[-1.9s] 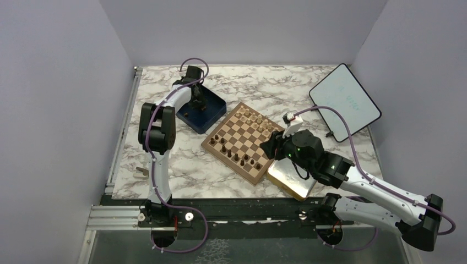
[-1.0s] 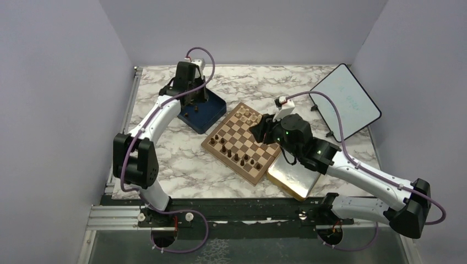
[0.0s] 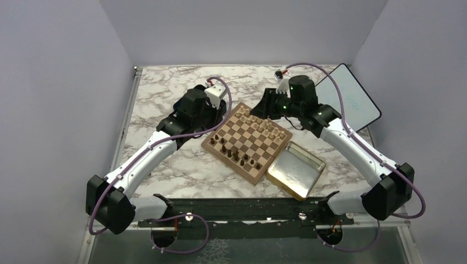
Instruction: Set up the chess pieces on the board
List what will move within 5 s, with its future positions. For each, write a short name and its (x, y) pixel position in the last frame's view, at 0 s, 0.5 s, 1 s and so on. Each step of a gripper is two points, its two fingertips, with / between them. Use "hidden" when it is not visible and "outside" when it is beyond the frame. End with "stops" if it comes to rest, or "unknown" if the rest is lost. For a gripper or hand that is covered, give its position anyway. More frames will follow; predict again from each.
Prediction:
robot's left gripper: (218, 116)/(222, 119) (203, 112)/(223, 116) (182, 116)/(198, 113) (183, 128)/(201, 126) (180, 128)/(199, 126) (177, 127)/(196, 125) stops
robot's right gripper: (251, 112)/(258, 112) (259, 129)/(266, 127) (251, 128)/(255, 124) (243, 132)/(248, 132) (241, 137)/(243, 132) (239, 147)/(237, 142) (241, 152)/(238, 147) stops

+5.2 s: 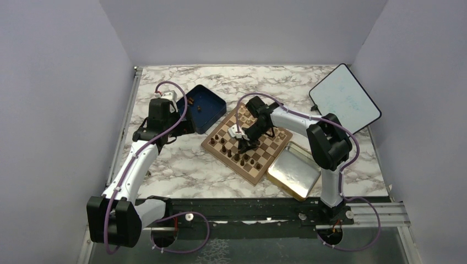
dark brown pawn: (239, 153) (239, 153) (239, 153) (239, 153) (239, 153) (240, 149) (240, 136) (237, 126) stops
robot's left gripper: (175, 128)/(195, 125) (175, 128)/(195, 125) (175, 128)/(195, 125) (175, 128)/(195, 125) (175, 129)/(195, 125) (174, 129)/(194, 125) (177, 129)/(196, 125) (205, 123)/(216, 121) (224, 125)/(229, 123) (228, 125)/(233, 123) (230, 125)/(233, 123)
robot's right gripper: (240, 153)/(238, 150) (241, 154)/(237, 149) (240, 155)/(237, 150) (240, 155)/(237, 151) (240, 154)/(238, 151) (241, 152)/(239, 149) (241, 135)/(240, 132) (239, 125)/(239, 123) (234, 125)/(234, 122) stops

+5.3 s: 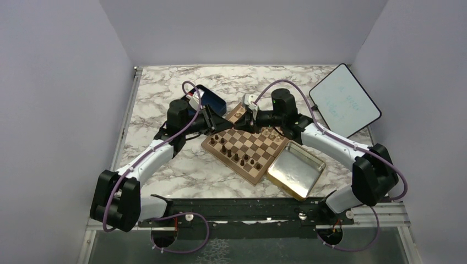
robot's right gripper: (234, 127)/(234, 125) (234, 127)/(234, 125) (233, 130)/(234, 124) (234, 126)/(237, 123) (234, 123)/(234, 122) (232, 121)/(233, 122) (232, 121)/(232, 122) (232, 121)/(232, 121) (233, 122)/(233, 122) (233, 122)/(233, 122) (238, 119)/(238, 119)

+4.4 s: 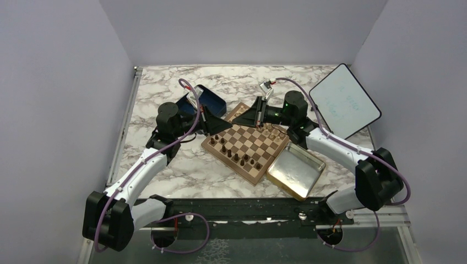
dark brown pawn: (233, 124) (238, 123) (247, 130) (248, 141) (244, 149) (242, 152) stops
robot's left gripper: (232, 124)/(232, 124) (228, 124)/(233, 125) (211, 123)/(223, 122) (186, 125)/(202, 118) (181, 129)/(198, 123) stops
robot's right gripper: (233, 122)/(233, 122) (236, 120)/(236, 120) (249, 129)/(250, 129) (251, 139)/(253, 138) (243, 143)/(244, 142) (242, 147)/(243, 146) (239, 148)/(241, 147) (239, 149)/(241, 148) (239, 150)/(241, 149) stops

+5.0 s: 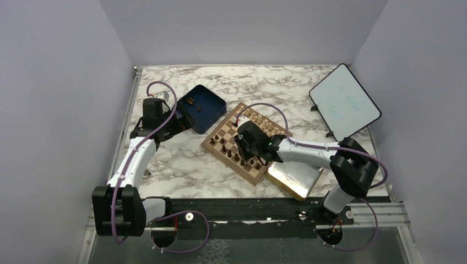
robot's left gripper: (179, 129)/(196, 122) (179, 129)/(196, 122) (179, 129)/(196, 122) (179, 130)/(196, 123) (176, 115)/(191, 110) (187, 99)/(197, 96) (194, 106)/(199, 105) (196, 109)/(201, 108) stops
robot's right gripper: (240, 152)/(242, 151) (239, 153)/(242, 151) (238, 152)/(242, 150) (238, 144)/(243, 141) (240, 138)/(247, 135) (243, 141)/(249, 137) stops

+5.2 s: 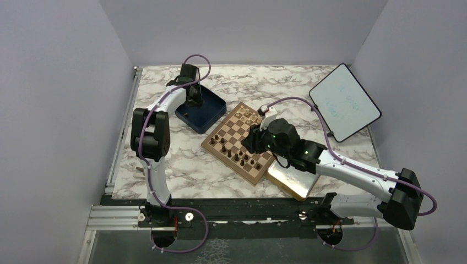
dark brown pawn: (199, 106) hidden hidden (228, 132) stops
robot's left gripper: (199, 105)/(201, 105) (205, 104)/(207, 104) (214, 128)/(216, 128) (225, 132)/(226, 134) stops
robot's right gripper: (242, 141)/(248, 139) (242, 132)/(248, 130) (247, 120)/(252, 120) (237, 127)/(240, 127) (232, 129)/(235, 129) (230, 131)/(233, 132) (228, 131)/(231, 132) (226, 133)/(228, 133) stops

